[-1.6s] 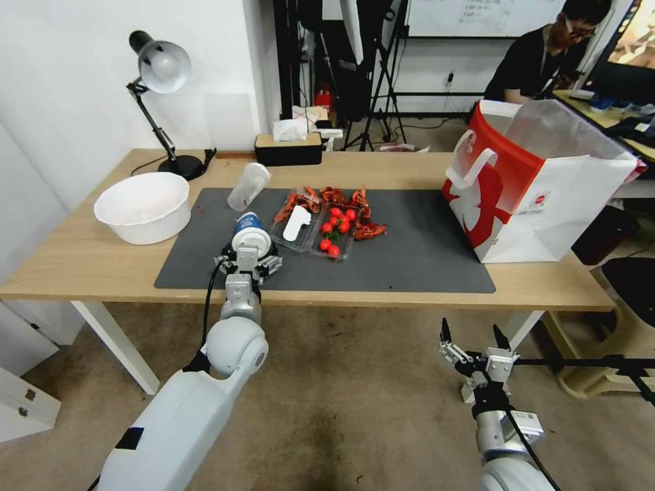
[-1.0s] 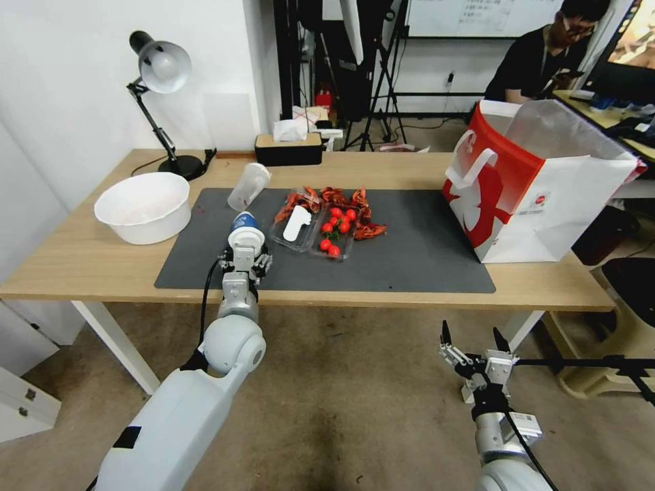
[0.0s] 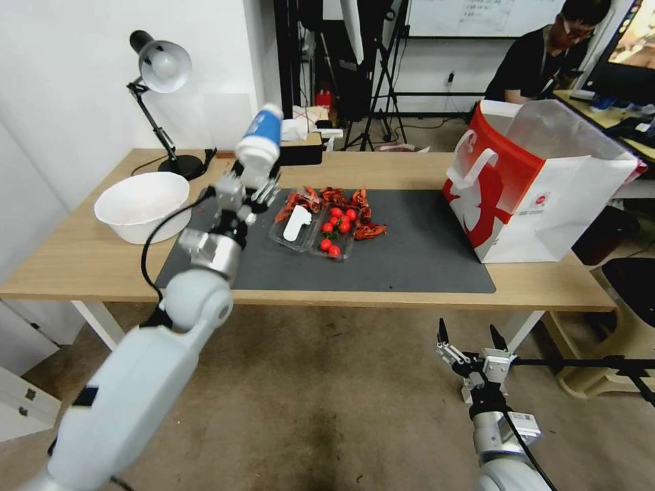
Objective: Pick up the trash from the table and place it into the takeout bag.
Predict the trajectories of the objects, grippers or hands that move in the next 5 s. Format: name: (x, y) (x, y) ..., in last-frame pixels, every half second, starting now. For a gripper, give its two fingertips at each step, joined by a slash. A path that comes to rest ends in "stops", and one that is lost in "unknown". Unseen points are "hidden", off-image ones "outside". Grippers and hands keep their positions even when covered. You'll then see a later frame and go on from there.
blue and white paper cup: (261, 139) (382, 122) (504, 105) (544, 104) (540, 108) hidden hidden hidden hidden hidden hidden
robot's left gripper: (211, 216)/(239, 214) (265, 140)/(294, 147) (414, 99)/(441, 117) (522, 98)/(535, 129) (519, 94)/(521, 136) (505, 81)/(511, 136) (428, 93)/(456, 133) (322, 141)/(362, 156) (270, 164)/(313, 173) (224, 202)/(269, 207) (191, 261)/(238, 261)

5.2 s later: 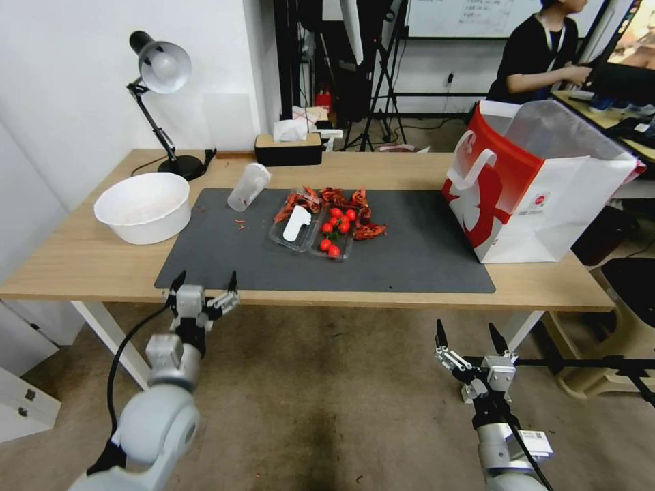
robot's left gripper: (187, 273)/(235, 274) (179, 295)/(228, 295) (184, 297)/(231, 298) (180, 275)/(226, 277) (195, 237)/(240, 242) (213, 197)/(253, 204) (236, 170)/(272, 178) (225, 183)/(260, 189) (226, 191)/(261, 194) (222, 194)/(251, 194) (223, 198)/(242, 197)

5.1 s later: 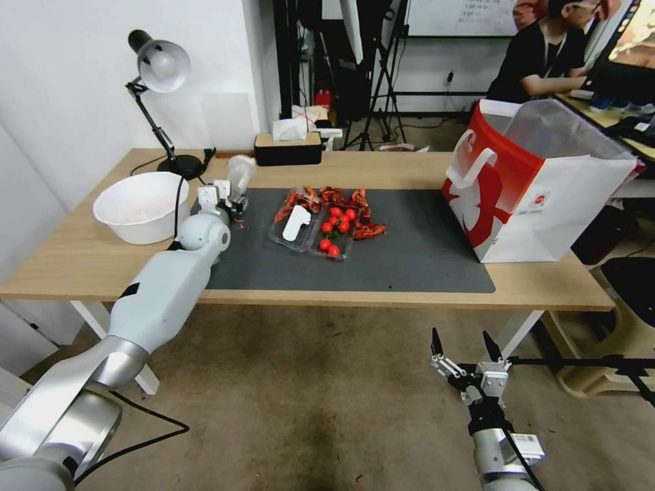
translucent plastic cup: (237, 179) (286, 110) (391, 66) (501, 74) (535, 100) (537, 118) hidden hidden hidden hidden hidden
robot's left gripper: (224, 195)/(243, 194) (262, 134)/(282, 138) (370, 84)/(392, 96) (468, 72)/(482, 97) (496, 96)/(498, 125) (502, 97)/(503, 136) (476, 83)/(486, 134) (418, 81)/(444, 123) (317, 128)/(357, 146) (239, 187)/(282, 194) (198, 248)/(243, 250)

